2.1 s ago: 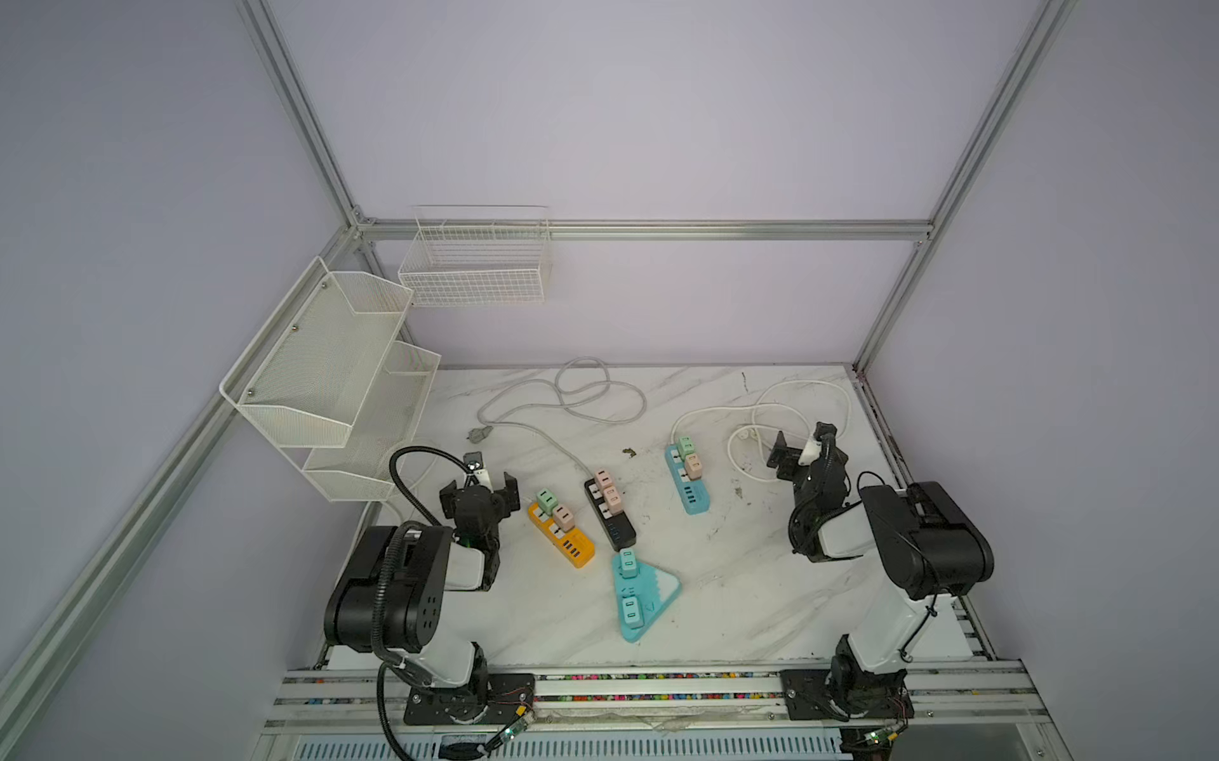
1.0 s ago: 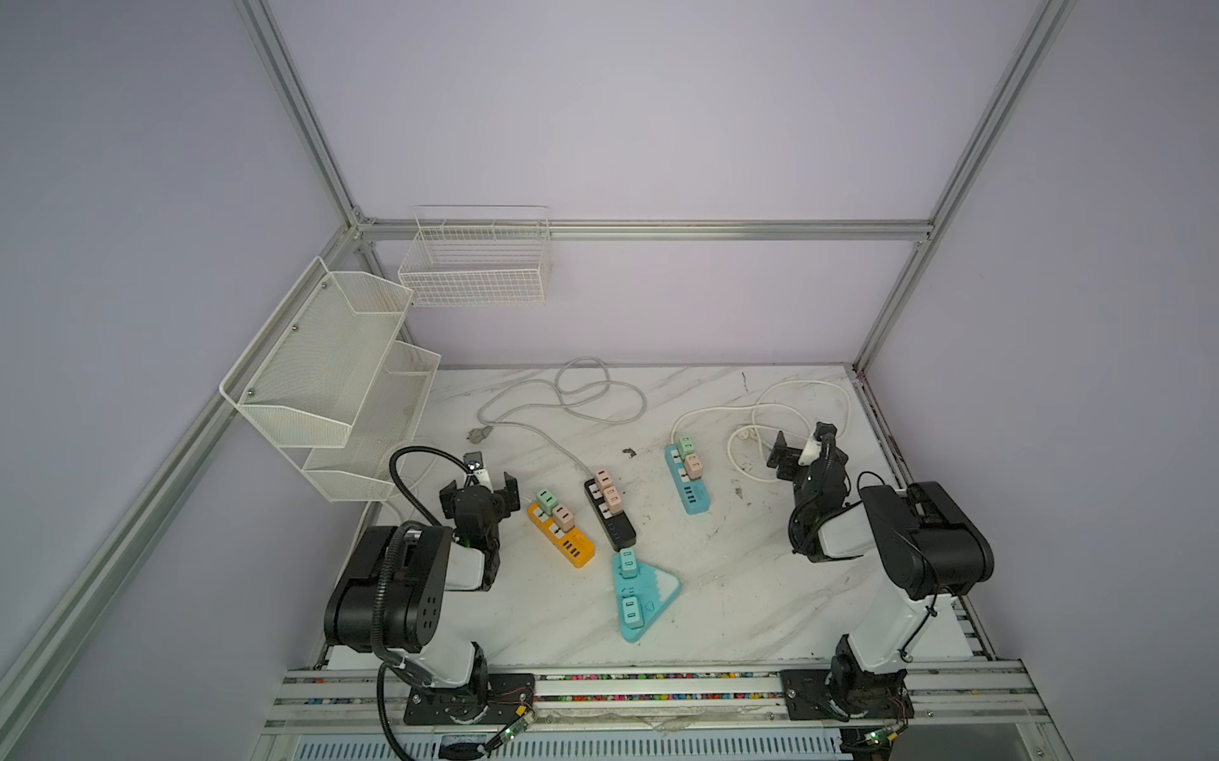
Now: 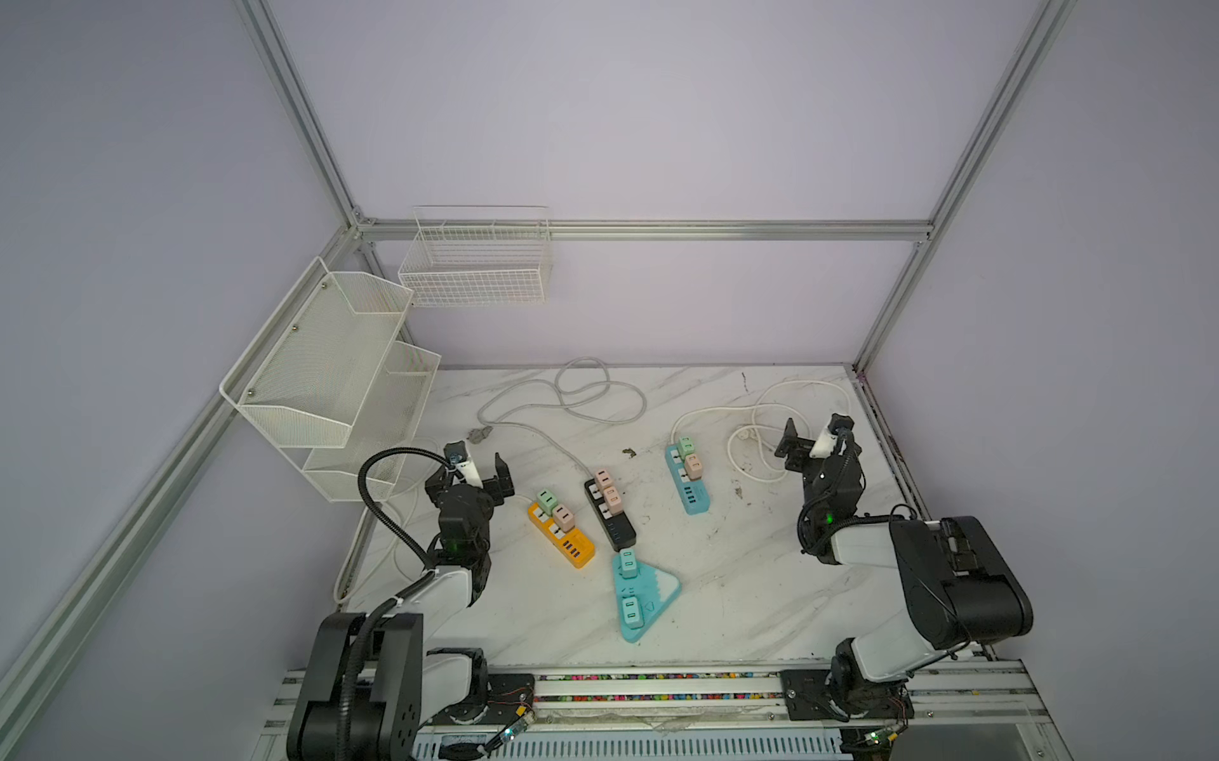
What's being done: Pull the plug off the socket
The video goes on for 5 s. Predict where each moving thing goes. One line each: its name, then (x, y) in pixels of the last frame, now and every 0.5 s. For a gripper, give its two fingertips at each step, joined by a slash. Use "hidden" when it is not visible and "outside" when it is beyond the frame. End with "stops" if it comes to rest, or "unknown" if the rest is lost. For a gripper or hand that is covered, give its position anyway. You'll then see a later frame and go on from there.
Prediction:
blue power strip: (688, 478) (688, 478) (688, 478) (688, 478) (688, 478) (688, 478) (688, 478) (693, 483) (715, 501) (728, 510) (738, 515)
robot's left gripper: (447, 464)/(496, 455) (445, 473)/(488, 449) (476, 495)/(511, 468) (532, 496)/(571, 480) (570, 491)/(613, 481) (598, 487)/(641, 482) (604, 486)/(648, 481) (610, 488)/(653, 483) (633, 488)/(676, 486) (642, 487)/(685, 487) (647, 483)/(690, 482)
robot's right gripper: (791, 421)/(837, 429) (806, 400)/(840, 421) (780, 409)/(811, 432) (719, 443)/(757, 455) (683, 488)/(724, 489) (675, 491)/(709, 488) (679, 491)/(703, 489) (685, 495)/(706, 493) (714, 515)/(737, 517) (728, 523)/(753, 530) (728, 495)/(763, 509)

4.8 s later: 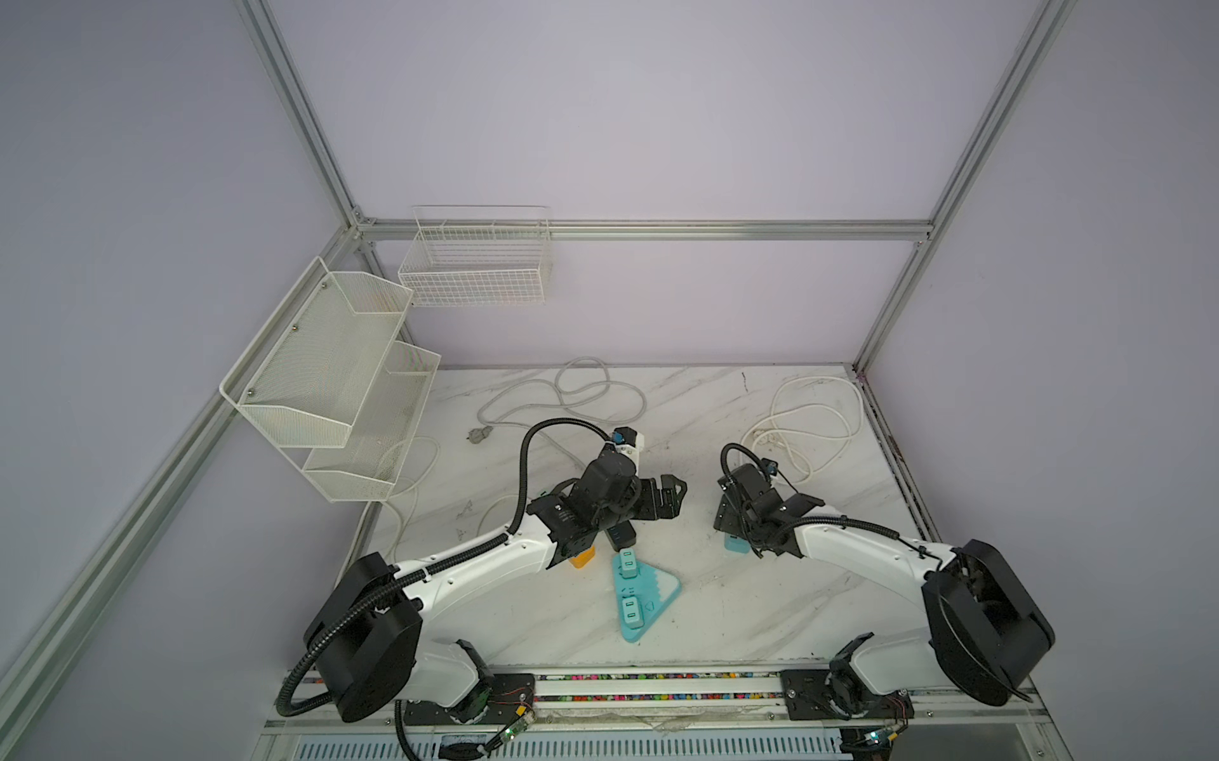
robot's left gripper: (643, 486)/(686, 486) (666, 487)/(708, 483) (704, 495)/(731, 493) (716, 506)/(737, 504) (724, 508)/(739, 506) stops
robot's right gripper: (725, 512)/(760, 524) (750, 470)/(785, 486) (746, 485)/(775, 494) (745, 489)/(770, 496) (739, 496)/(762, 502) stops

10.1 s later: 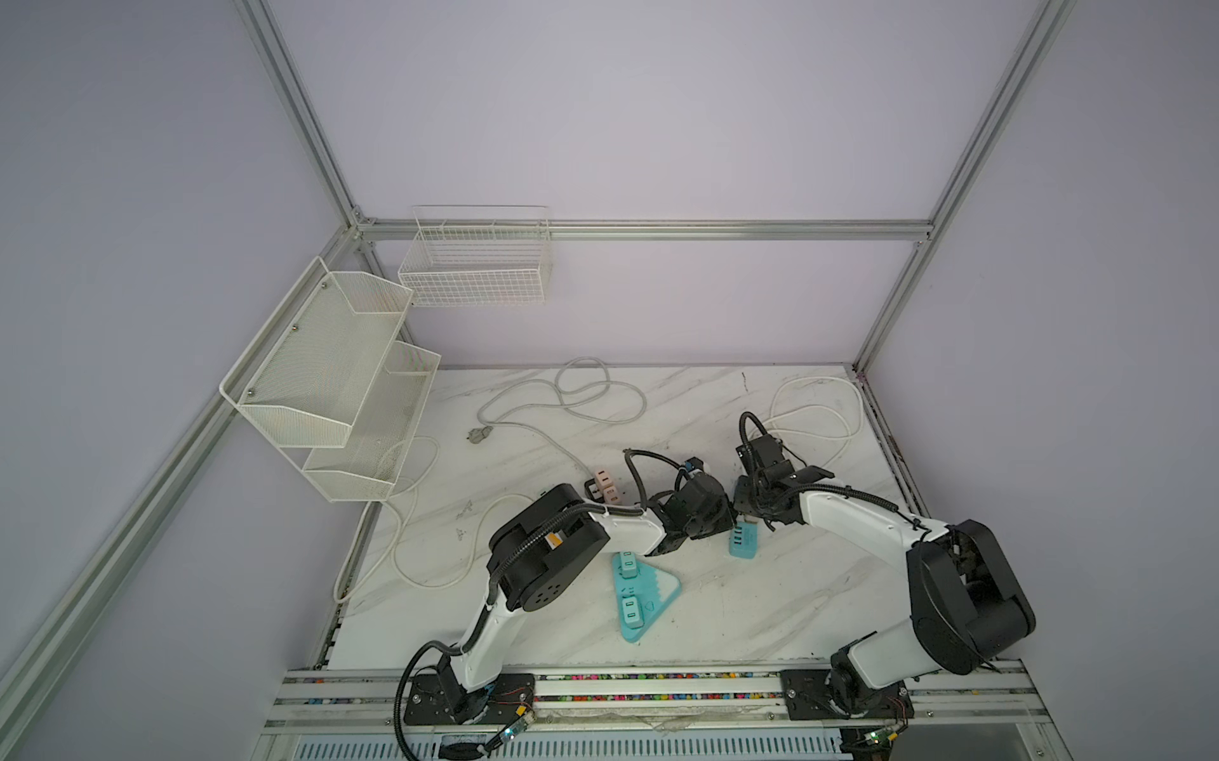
pink plug: hidden hidden hidden hidden hidden hidden hidden hidden hidden (722, 470) (680, 481)
robot's left gripper: (734, 516)/(739, 514) (733, 518)/(742, 515) (733, 533)/(742, 530) (732, 533)/(740, 531) (731, 535)/(739, 532) (730, 537)/(737, 535) (729, 539)/(736, 537) (731, 536)/(740, 534) (733, 510)/(749, 509) (685, 484)/(705, 482) (652, 490)/(673, 488)
robot's right gripper: (743, 500)/(756, 504) (743, 501)/(756, 504) (742, 501)/(755, 505) (738, 506)/(755, 510) (741, 507)/(754, 510) (739, 508)/(752, 511) (740, 508)/(753, 510) (748, 485)/(761, 490) (753, 459)/(766, 464) (714, 460)/(724, 464) (672, 475)/(681, 479)

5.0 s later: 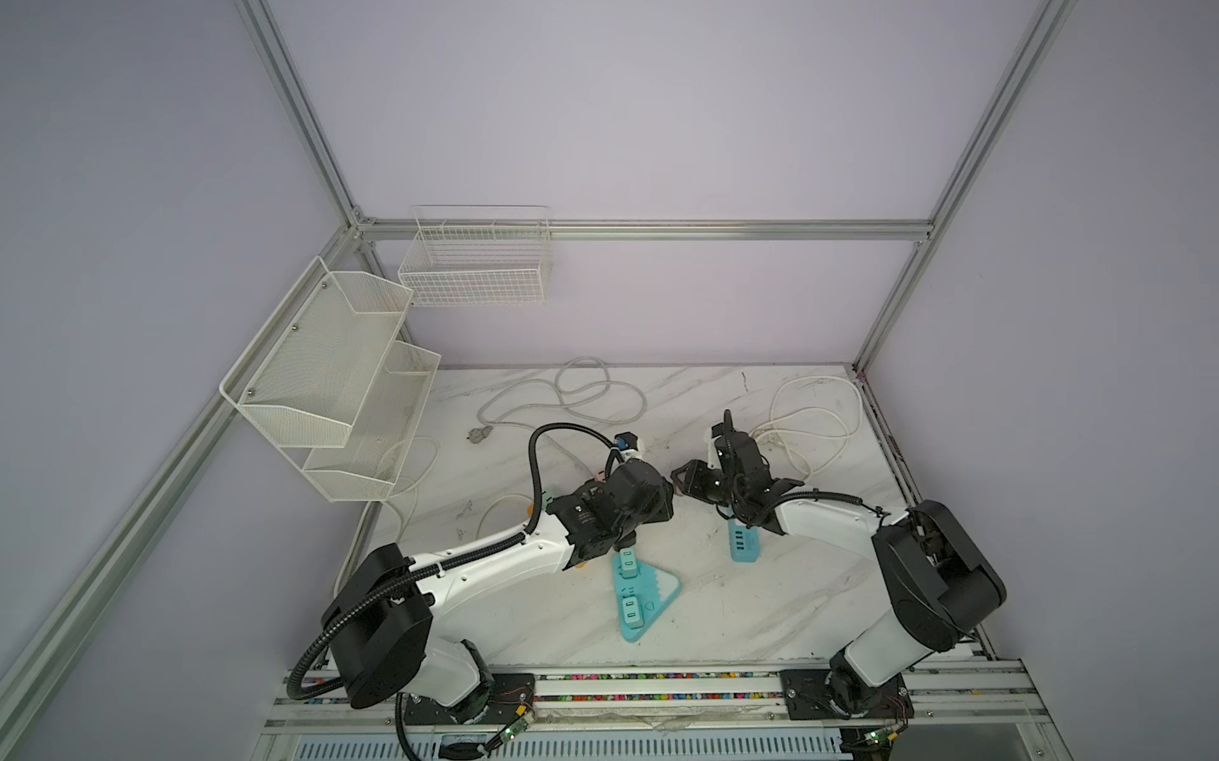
robot's left gripper: (652, 490)/(673, 488) (645, 493)/(667, 490) (650, 500)/(672, 496) (656, 498)/(679, 493) (677, 511)/(700, 505) (708, 535)/(729, 531) (722, 531)/(743, 527) stops
robot's right gripper: (672, 475)/(681, 479) (664, 481)/(674, 484) (662, 481)/(676, 486) (664, 473)/(686, 479) (684, 448)/(710, 454) (733, 460)/(763, 467) (736, 476)/(764, 481) (737, 484)/(758, 487) (740, 493)/(757, 496) stops

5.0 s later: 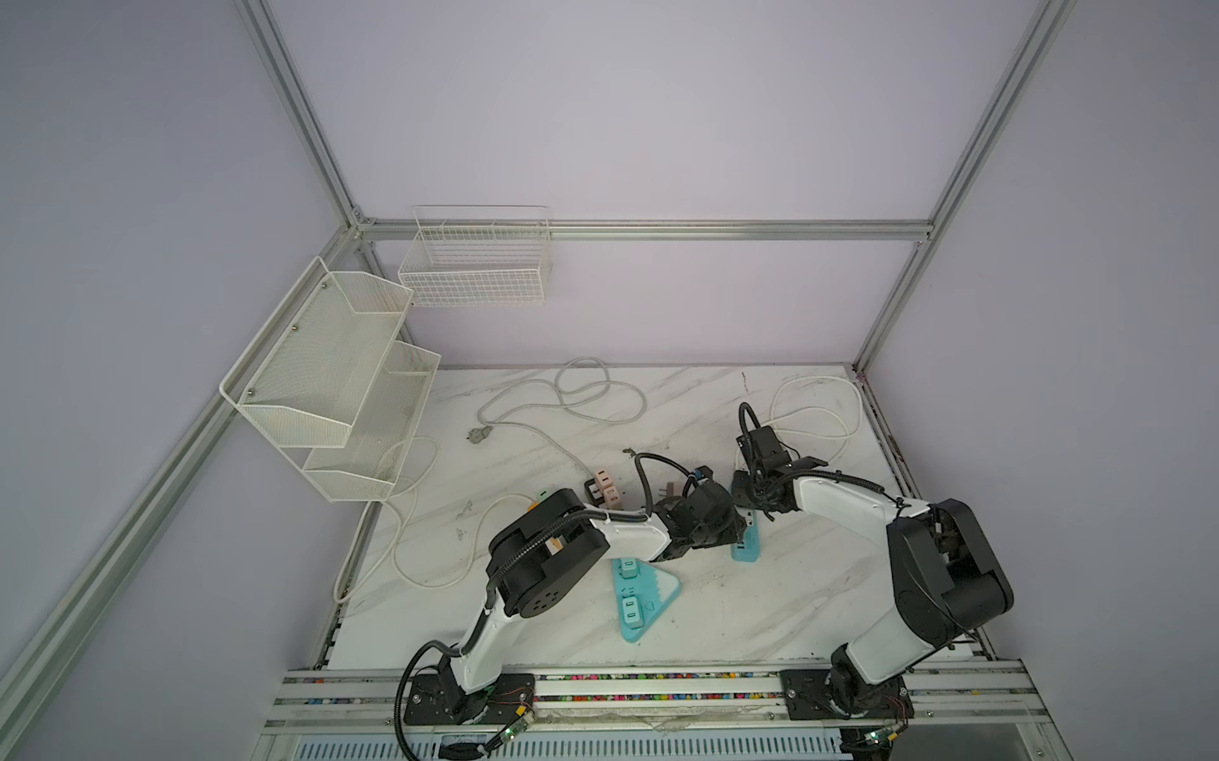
green plug: hidden hidden hidden hidden hidden hidden (743, 469) (717, 486) (702, 494) stops
robot's left gripper: (731, 529)/(746, 526) (732, 529)/(745, 526) (733, 529)/(745, 526) (733, 528)/(745, 525) (731, 527)/(748, 525) (722, 512)/(744, 510) (686, 508)/(708, 505) (662, 502)/(684, 498) stops
robot's right gripper: (740, 494)/(753, 496) (742, 493)/(754, 495) (742, 493)/(755, 494) (746, 473)/(759, 476) (754, 455)/(767, 458) (755, 449)/(767, 452) (735, 466)/(746, 470) (710, 487)/(719, 491) (692, 493)/(702, 497) stops

